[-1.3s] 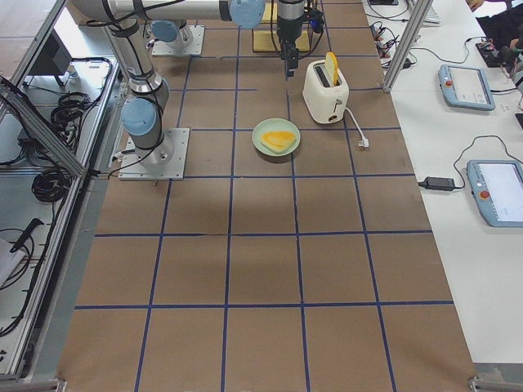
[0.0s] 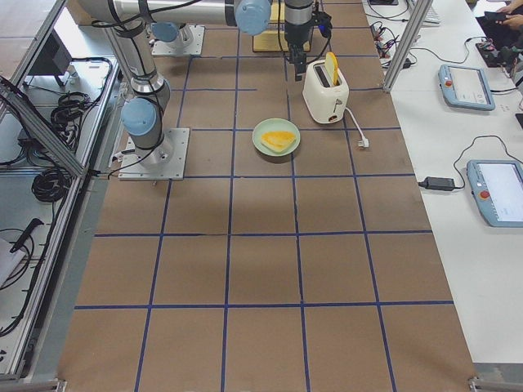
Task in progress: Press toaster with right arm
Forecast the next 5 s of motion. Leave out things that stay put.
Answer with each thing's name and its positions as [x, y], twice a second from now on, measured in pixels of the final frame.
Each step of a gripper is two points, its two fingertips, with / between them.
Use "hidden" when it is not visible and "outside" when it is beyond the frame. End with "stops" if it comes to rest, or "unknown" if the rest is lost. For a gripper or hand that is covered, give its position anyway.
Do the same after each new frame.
black robot gripper: [297, 81]/[300, 80] [320, 83]/[323, 83] [342, 86]/[346, 85] [339, 94]/[343, 93] [338, 99]/[341, 98] [337, 102]/[341, 101] [337, 105]/[341, 104] [337, 108]/[340, 107] [337, 111]/[340, 110] [337, 112]/[340, 112] [342, 109]/[345, 108]

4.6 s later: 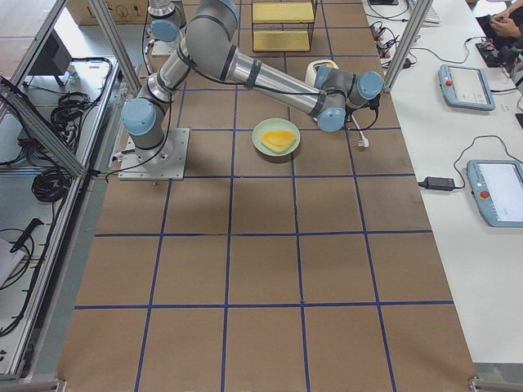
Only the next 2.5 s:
black robot gripper: [337, 113]/[340, 112] [343, 108]/[346, 107] [350, 103]/[353, 102] [332, 94]/[335, 92] [307, 83]/[309, 82] [287, 74]/[289, 73]

